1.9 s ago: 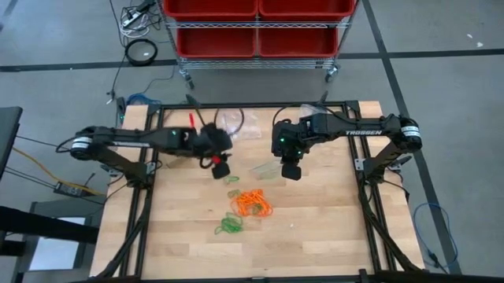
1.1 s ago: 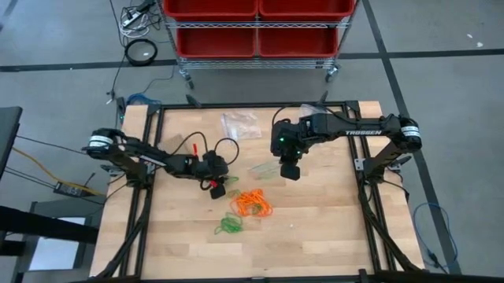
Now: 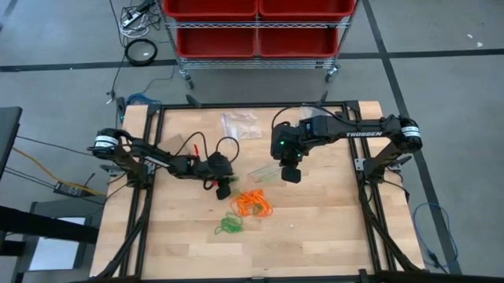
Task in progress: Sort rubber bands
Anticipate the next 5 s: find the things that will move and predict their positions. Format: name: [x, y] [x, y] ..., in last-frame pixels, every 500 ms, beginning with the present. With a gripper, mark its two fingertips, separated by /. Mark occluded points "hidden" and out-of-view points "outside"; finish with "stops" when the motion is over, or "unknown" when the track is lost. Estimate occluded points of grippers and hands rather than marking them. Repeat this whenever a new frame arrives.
green rubber band: [232, 179] [232, 179] [245, 181] [258, 176] [268, 169] [269, 169] [267, 168] [265, 173] [268, 172] stops
robot's left gripper: [234, 175]/[235, 180] [231, 176]/[232, 182] [242, 186]/[242, 186] [257, 178]/[257, 178] [269, 167]/[269, 167] [271, 170]/[271, 170] [270, 172]/[270, 172] [267, 176]/[267, 176] [270, 171]/[270, 171] [270, 171]/[270, 171] [272, 180]/[272, 180]

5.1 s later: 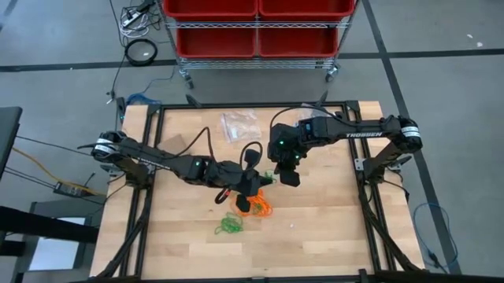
clear zip bag: [265, 175] [265, 177] [261, 182] [259, 186] stops
green rubber band: [269, 176] [269, 180] [266, 182] [264, 186] stops
robot's left gripper: [272, 181]/[272, 181] [270, 185]/[270, 185] [266, 181]/[266, 181] [261, 186]/[261, 186] [264, 191]/[264, 191] [264, 192]/[264, 192] [262, 186]/[261, 188] [263, 178]/[258, 186] [243, 157]/[240, 167] [234, 195]/[232, 203] [228, 190]/[229, 198]
robot's right gripper: [275, 174]/[275, 174] [275, 174]/[275, 174] [277, 179]/[277, 179] [276, 184]/[276, 184] stops

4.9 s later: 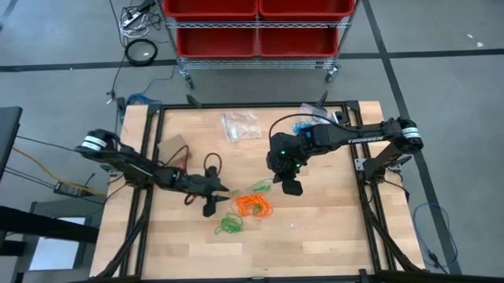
green rubber band: [234, 193] [234, 193] [235, 193] [236, 210] [244, 211] [247, 220] stops
green rubber band: [232, 222] [232, 222] [232, 222] [232, 222] [232, 222] [232, 223] [232, 223] [232, 224] [230, 223] [226, 220] [223, 212]
small green rubber band: [233, 226] [233, 226] [233, 226] [233, 226] [233, 226] [233, 226] [233, 226] [233, 226] [231, 225] [227, 222] [225, 217]
green rubber band: [234, 219] [234, 219] [234, 219] [234, 219] [234, 219] [234, 219] [234, 219] [234, 220] [232, 220] [227, 219] [223, 212]
robot's left gripper: [229, 191]/[229, 199] [229, 191]/[230, 199] [232, 196]/[232, 197] [235, 205]/[235, 205] [246, 199]/[246, 199] [254, 197]/[254, 197] [238, 211]/[237, 217] [235, 216]/[233, 223] [237, 219]/[237, 220] [227, 214]/[227, 214] [218, 206]/[218, 207]

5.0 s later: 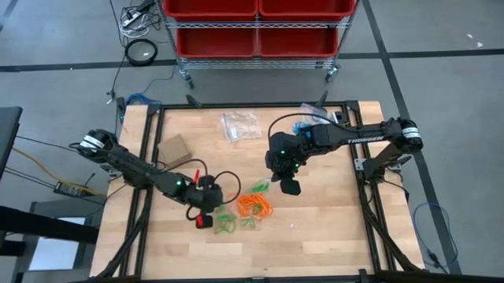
green rubber band: [223, 212] [223, 213] [220, 210] [218, 207] [216, 206] [218, 208] [220, 207] [222, 206] [224, 205] [226, 203] [229, 201]
small green rubber band: [225, 217] [225, 217] [224, 214] [222, 210] [221, 208] [222, 209] [223, 209] [223, 209] [224, 209] [235, 192] [245, 176]
robot's left gripper: [218, 206]/[218, 207] [220, 205]/[220, 208] [215, 202]/[215, 206] [208, 205]/[208, 211] [208, 204]/[209, 210] [214, 218]/[214, 218] [229, 210]/[229, 210] [220, 202]/[220, 202] [221, 202]/[221, 202] stops

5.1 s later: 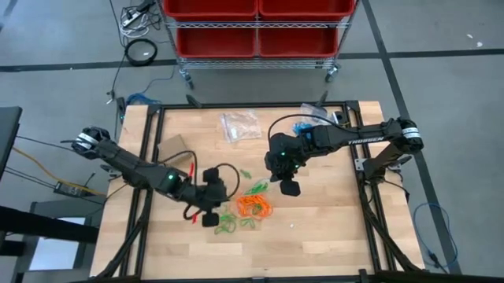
green rubber band: [231, 201] [245, 198] [256, 189] [259, 187] [259, 187] [260, 188] [261, 189] [261, 190] [258, 192] [255, 195] [253, 196]
small green rubber band: [245, 174] [245, 175] [245, 175] hidden hidden [245, 175] [245, 175] [246, 175] [251, 179] [255, 183] [259, 187]
robot's left gripper: [228, 202]/[228, 202] [247, 208]/[247, 208] [259, 192]/[259, 192] [259, 187]/[259, 187] [261, 180]/[260, 191] [241, 173]/[241, 182] [241, 163]/[240, 172] [246, 171]/[245, 178] [237, 176]/[237, 176] [250, 175]/[250, 175] [258, 180]/[258, 180]

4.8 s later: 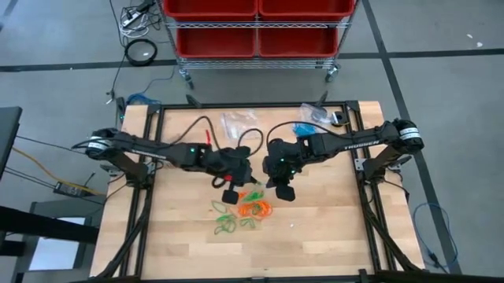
clear zip bag: [253, 194] [253, 193] [255, 190] [256, 188] [254, 187] [253, 186] [253, 181] [253, 163] [257, 152] stops
green rubber band: [254, 196] [256, 194] [259, 191] [260, 188] [256, 187] [255, 187] [256, 181] [255, 162] [261, 149] stops
green rubber band: [253, 197] [254, 195] [257, 191] [259, 189] [255, 187] [253, 188] [254, 182] [253, 164] [259, 151] stops
small green rubber band: [258, 186] [260, 189] [262, 190] [261, 187] [258, 186] [255, 186] [257, 180] [257, 160] [262, 147] stops
robot's left gripper: [255, 182]/[255, 182] [260, 181]/[260, 181] [261, 188]/[261, 188] [258, 183]/[258, 185] [257, 176]/[255, 189] [229, 194]/[227, 205] [245, 209]/[243, 217] [255, 207]/[253, 214] [255, 200]/[255, 206] [257, 204]/[257, 209] [257, 206]/[257, 210]
robot's right gripper: [267, 187]/[267, 187] [267, 184]/[267, 184] [265, 183]/[265, 183] [265, 182]/[265, 182] [265, 181]/[265, 181] [264, 179]/[264, 179] [264, 178]/[264, 178] [263, 157]/[263, 157] [266, 148]/[266, 148] stops

